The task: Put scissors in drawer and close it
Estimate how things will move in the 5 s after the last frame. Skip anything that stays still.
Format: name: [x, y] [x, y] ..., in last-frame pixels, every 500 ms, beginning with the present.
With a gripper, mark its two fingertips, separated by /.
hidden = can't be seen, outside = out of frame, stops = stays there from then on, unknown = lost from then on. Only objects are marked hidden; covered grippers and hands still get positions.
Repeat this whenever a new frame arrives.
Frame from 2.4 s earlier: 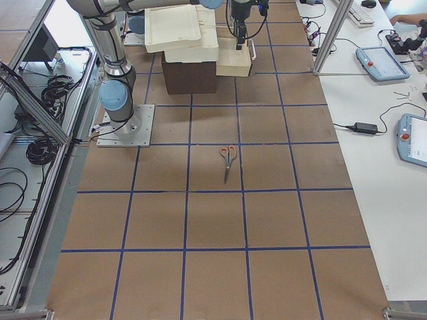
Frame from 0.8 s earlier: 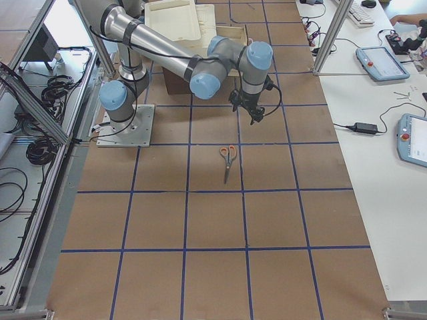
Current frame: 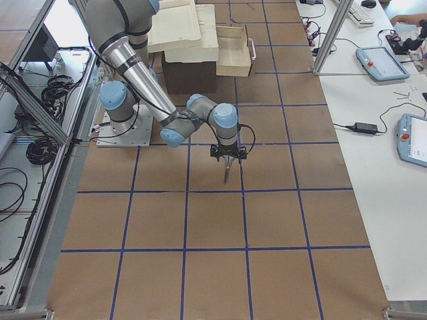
orange-handled scissors: [228, 161] [228, 161] [228, 161] [228, 161] [233, 157] [241, 149] [245, 101] [249, 52] [246, 40] [240, 41] [236, 42]
robot's right gripper: [220, 161]/[239, 163] [221, 162]/[240, 163] [220, 164]/[238, 164] [220, 164]/[236, 164] [227, 165]/[233, 164] [243, 141]/[249, 140] [255, 84]/[261, 83] [248, 47]/[254, 46] [242, 40]/[248, 39] [237, 42]/[242, 41] [232, 45]/[237, 45]

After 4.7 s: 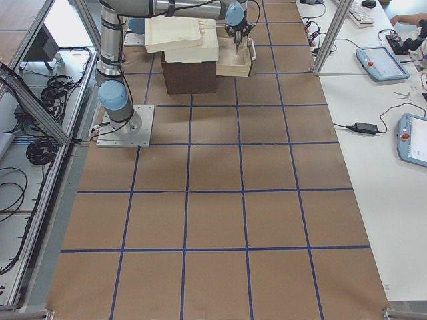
orange-handled scissors: [238, 41] [234, 43] [232, 46] [231, 48] [231, 50] [231, 51] [231, 51] [231, 51] [230, 51] [226, 50] [222, 50]
wooden drawer with white handle: [234, 51] [234, 51] [234, 51] [234, 51] [234, 51] [234, 51] [234, 51] [234, 51] [233, 51] [229, 51] [225, 50]
robot's left gripper: outside outside outside outside [256, 9]/[258, 14] [259, 16]/[261, 20] [254, 25]/[257, 29] [250, 30]/[252, 34] [245, 31]/[248, 35] [241, 29]/[244, 33] [236, 29]/[239, 34]
robot's right gripper: [234, 43]/[239, 43] [231, 46]/[236, 46] [229, 48]/[235, 48] [229, 48]/[234, 48] [225, 47]/[238, 48] [232, 37]/[249, 37] [239, 32]/[256, 38] [237, 37]/[247, 50] [232, 35]/[235, 48] [227, 36]/[230, 50] [223, 38]/[225, 52]

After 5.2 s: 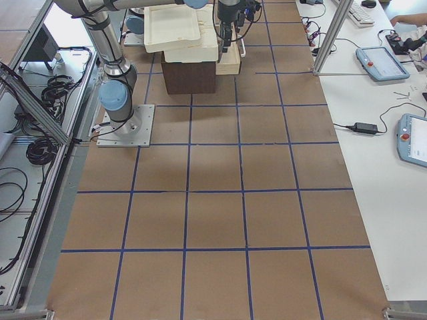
wooden drawer with white handle: [224, 50] [218, 50] [214, 50] [211, 50] [207, 50] [204, 50] stops
robot's left gripper: [234, 29]/[237, 33] [229, 26]/[232, 31] [226, 25]/[229, 30] [221, 24]/[225, 30] [214, 22]/[220, 29] [210, 20]/[216, 27] [217, 21]/[223, 27] [236, 5]/[239, 12] outside outside outside

